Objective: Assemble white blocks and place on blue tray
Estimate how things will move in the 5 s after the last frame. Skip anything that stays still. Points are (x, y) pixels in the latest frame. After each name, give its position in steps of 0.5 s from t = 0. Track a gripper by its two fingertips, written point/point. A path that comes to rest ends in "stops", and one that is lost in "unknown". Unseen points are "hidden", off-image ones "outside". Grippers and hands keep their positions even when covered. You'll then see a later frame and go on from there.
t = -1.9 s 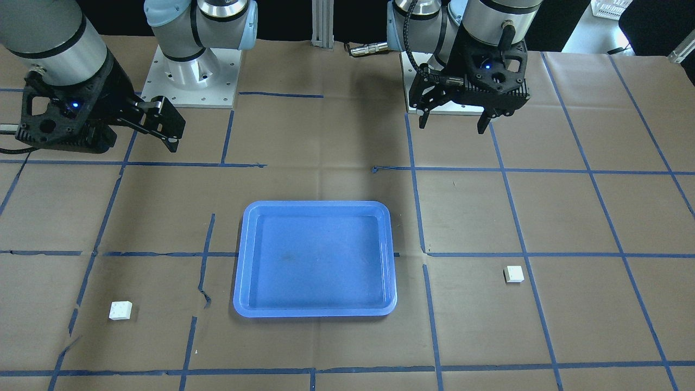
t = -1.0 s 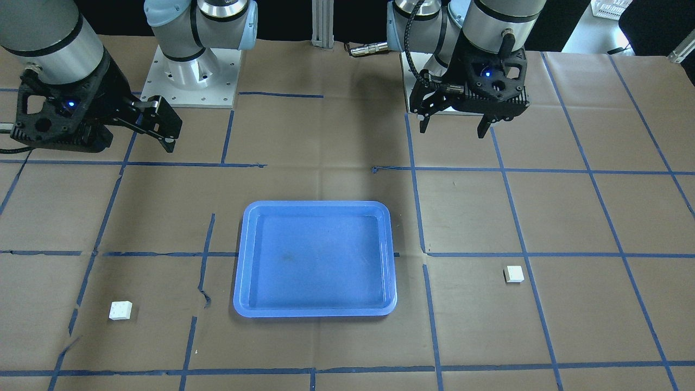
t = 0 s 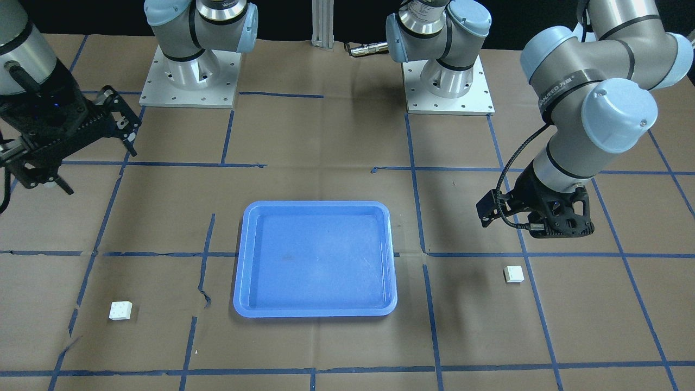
small white block: (514, 275) (514, 275) (514, 275) (514, 275) (514, 275) (512, 276) (510, 277) (463, 269) (388, 255) (329, 246) (324, 250)
robot's left gripper: (527, 221)/(483, 222) (520, 246)/(481, 245) (524, 266)/(486, 264) (530, 275)/(493, 271) (530, 275)/(493, 271) (522, 274)/(496, 271) (519, 277)/(504, 276) (459, 278)/(444, 273) (374, 262)/(362, 252) (333, 251)/(328, 238) (327, 258)/(325, 245)
robot's right gripper: (132, 156)/(75, 189) (60, 179)/(22, 230) (10, 228)/outside (21, 268)/outside (62, 278)/(46, 328) (97, 282)/(85, 328) (112, 288)/(102, 332) (120, 286)/(112, 329) (125, 287)/(118, 324) (127, 292)/(122, 319) (123, 299)/(120, 315)

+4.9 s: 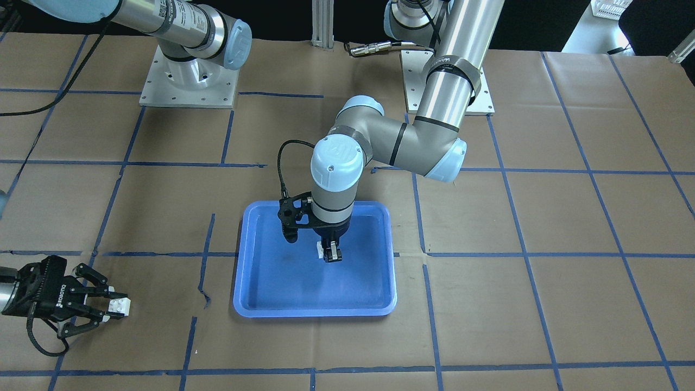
small white block: (119, 307) (121, 294) (122, 282) (154, 274) (202, 271) (238, 264) (272, 258) (299, 253) (304, 251) (309, 250) (310, 250)
robot's left gripper: (327, 257)/(325, 244) (326, 260)/(324, 246) (328, 265)/(324, 235) (364, 251)/(353, 212) (423, 210)/(395, 172) (461, 183)/(412, 162) (467, 164)/(414, 162) (469, 158)/(416, 157) (478, 144)/(425, 143) stops
robot's right gripper: (125, 298)/(122, 315) (114, 297)/(109, 314) (119, 278)/(113, 296) (152, 263)/(146, 279) (209, 264)/(203, 280) (281, 257)/(276, 272) (301, 246)/(299, 260) (305, 247)/(304, 260) (311, 245)/(309, 259) stops

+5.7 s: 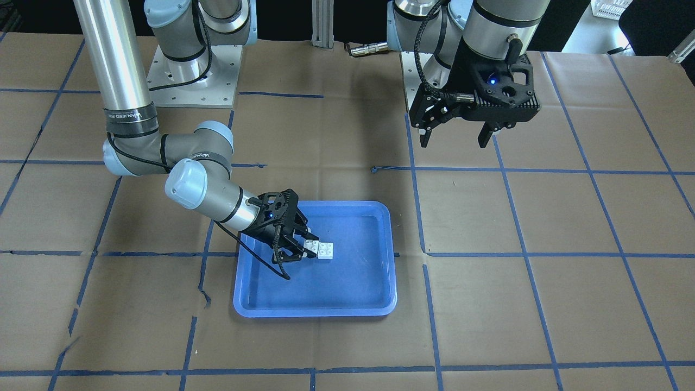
robot's right gripper: (316, 241)/(314, 255) (318, 241)/(316, 254) (318, 241)/(316, 254) (318, 242)/(316, 255) (318, 242)/(316, 256) (318, 242)/(316, 256) (318, 240)/(316, 257) (318, 234)/(313, 262) (309, 236)/(297, 273) (276, 226)/(247, 261) (216, 204)/(168, 219)

